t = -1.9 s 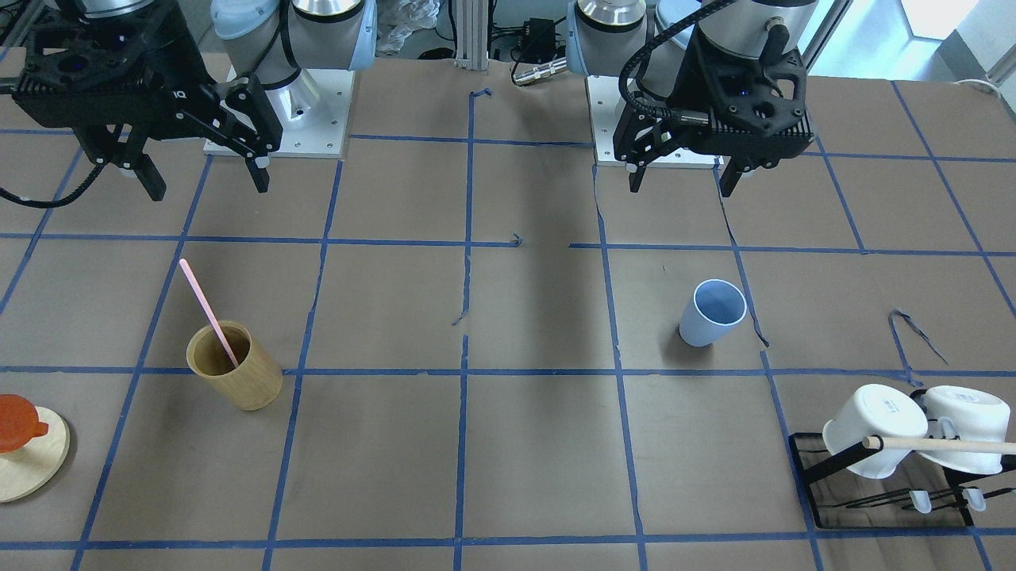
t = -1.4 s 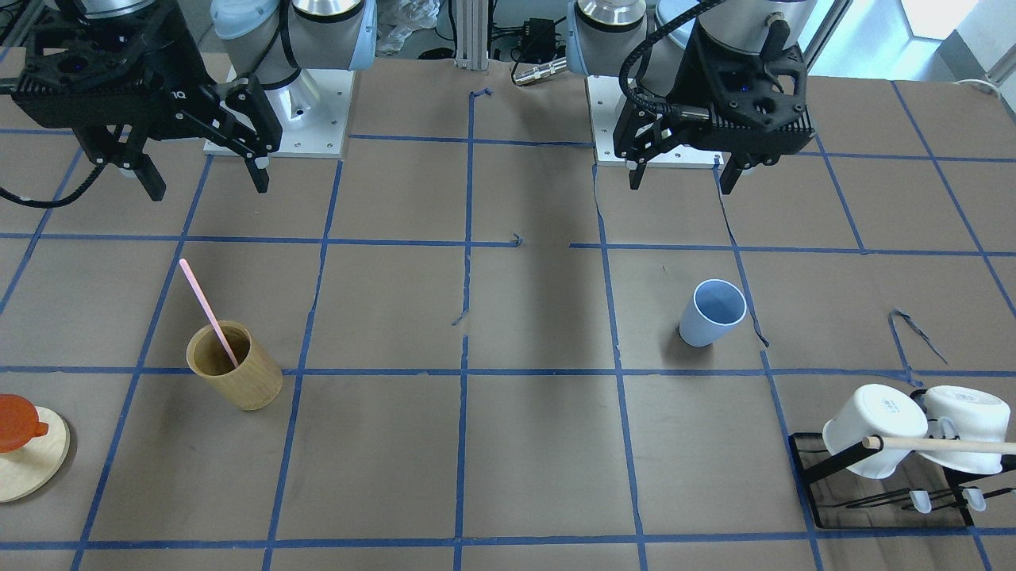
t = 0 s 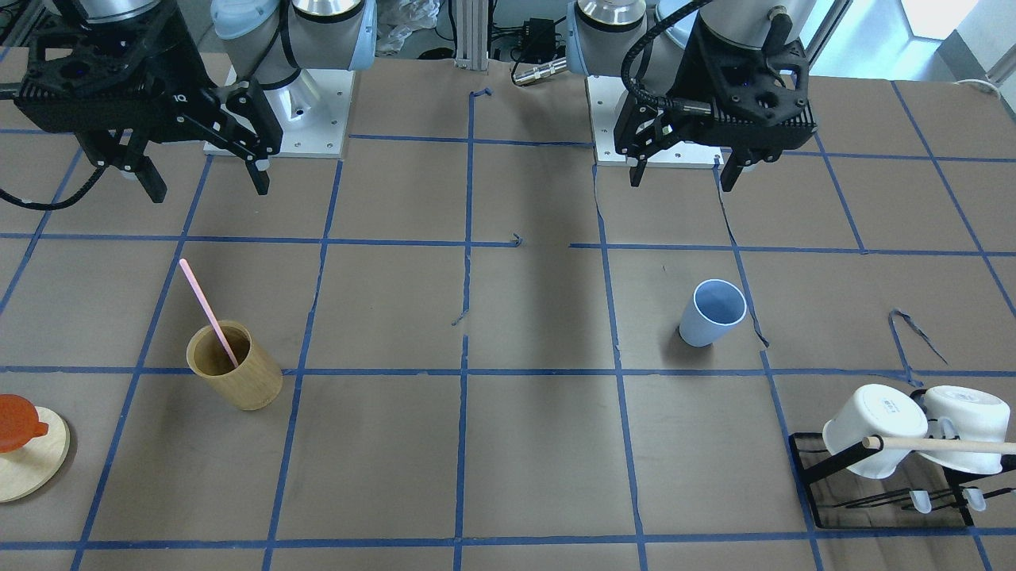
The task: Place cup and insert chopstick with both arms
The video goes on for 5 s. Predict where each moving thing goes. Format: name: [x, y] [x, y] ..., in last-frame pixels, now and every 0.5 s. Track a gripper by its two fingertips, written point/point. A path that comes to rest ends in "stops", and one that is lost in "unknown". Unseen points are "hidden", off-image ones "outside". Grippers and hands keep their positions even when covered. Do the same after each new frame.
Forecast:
light blue cup: [711, 312] [711, 312] [711, 312] [711, 312] [711, 312] [711, 312] [711, 313] [708, 319] [680, 323] [651, 326] [610, 313]
robot's left gripper: [721, 184]/[638, 180] [721, 183]/[638, 180] [710, 204]/[633, 201] [702, 268]/[637, 262] [714, 296]/[656, 287] [714, 297]/[661, 289] [696, 300]/[672, 297] [692, 304]/[689, 304] [693, 309]/[690, 308] [640, 312]/[637, 313] [547, 292]/[545, 293]
robot's right gripper: [262, 192]/[167, 198] [260, 193]/[165, 199] [260, 193]/[165, 199] [247, 200]/[153, 205] [220, 226]/[128, 238] [193, 249]/[108, 264] [190, 263]/[113, 274] [199, 273]/[125, 284] [205, 280]/[133, 290] stops

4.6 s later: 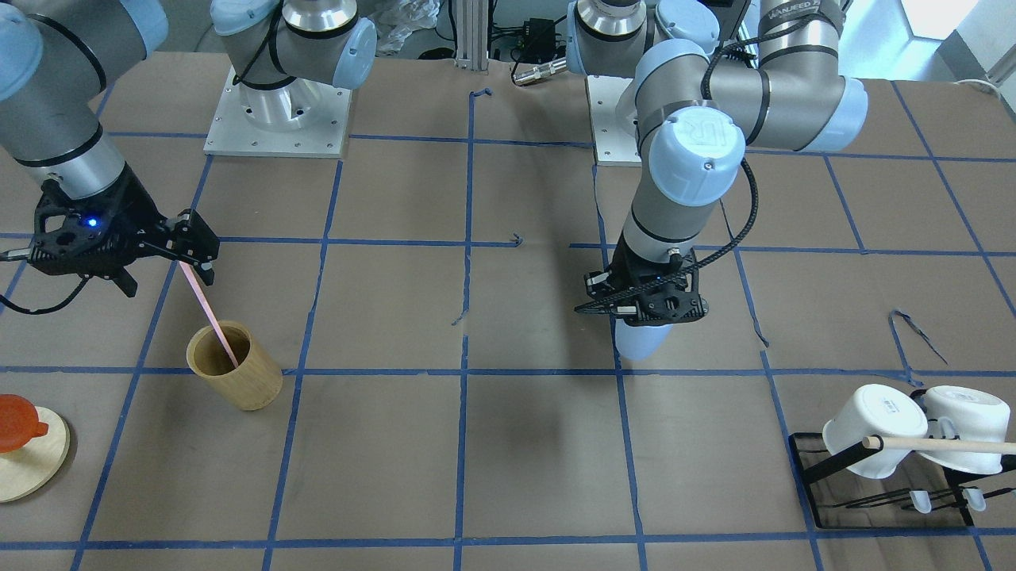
light blue cup: [646, 327] [602, 310] [558, 294] [514, 277] [505, 276] stops
pink chopstick: [216, 327] [216, 327] [216, 327] [216, 327] [216, 327] [216, 327] [216, 327] [214, 327] [210, 328] [204, 320] [199, 310]
robot's left gripper: [623, 311]/[620, 311] [533, 287]/[530, 287] [490, 265]/[488, 265] [488, 265]/[485, 265] [511, 265]/[467, 266] [574, 237]/[503, 232] [635, 189]/[558, 183] [673, 190]/[596, 186] [689, 191]/[612, 186] [697, 190]/[619, 184] [705, 190]/[626, 185]
robot's right gripper: [207, 282]/[136, 292] [207, 282]/[135, 292] [213, 281]/[142, 291] [222, 276]/[154, 287] [223, 278]/[163, 288] [212, 284]/[179, 289] [206, 286]/[185, 289] [205, 287]/[190, 289] [199, 287]/[193, 289] [188, 280]/[181, 281] [171, 249]/[164, 250]

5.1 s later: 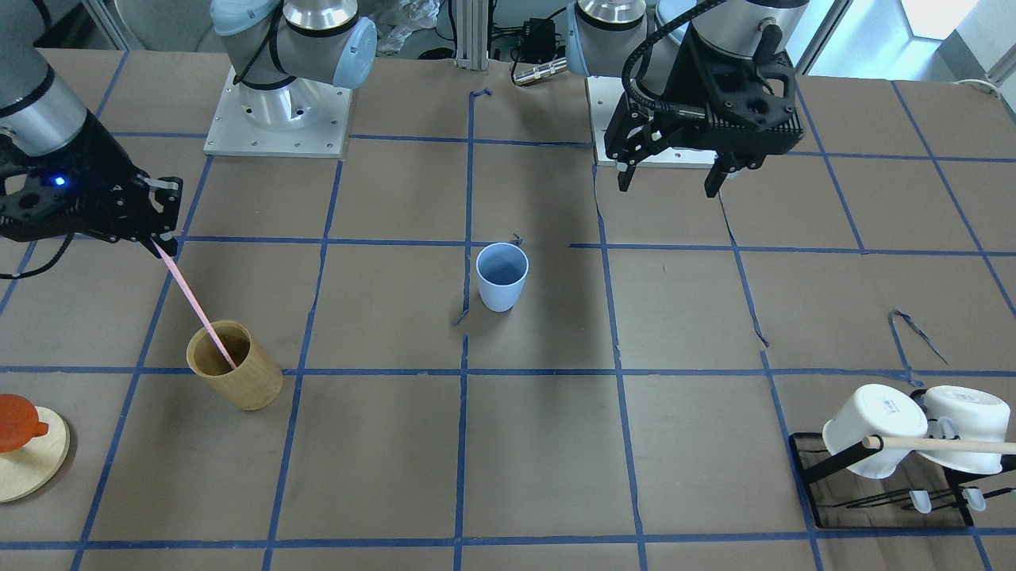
pink chopstick: [197, 308] [184, 270] [227, 247] [306, 233] [384, 219] [440, 207] [475, 200] [486, 210] [498, 220] [505, 231] [504, 240]
robot's right gripper: [163, 234]/[156, 236] [153, 202]/[146, 204] [182, 182]/[174, 183] [241, 166]/[233, 167] [361, 161]/[354, 161] [455, 156]/[448, 156] [484, 157]/[478, 157] [503, 169]/[496, 169] [506, 180]/[500, 180] [505, 191]/[499, 191] [505, 195]/[499, 195]

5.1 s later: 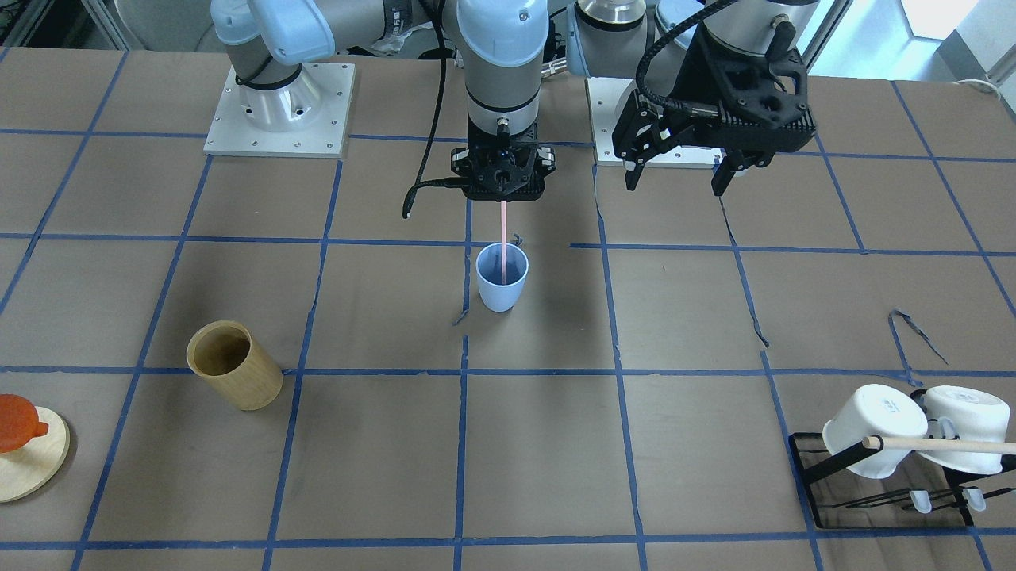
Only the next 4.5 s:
robot's right gripper: [505, 199]/[499, 199] [511, 212]/[501, 212] [522, 218]/[469, 218] [469, 225]/[396, 232] [356, 227]/[272, 226] [299, 224]/[211, 221] [265, 223]/[175, 220] [247, 223]/[156, 222] stops

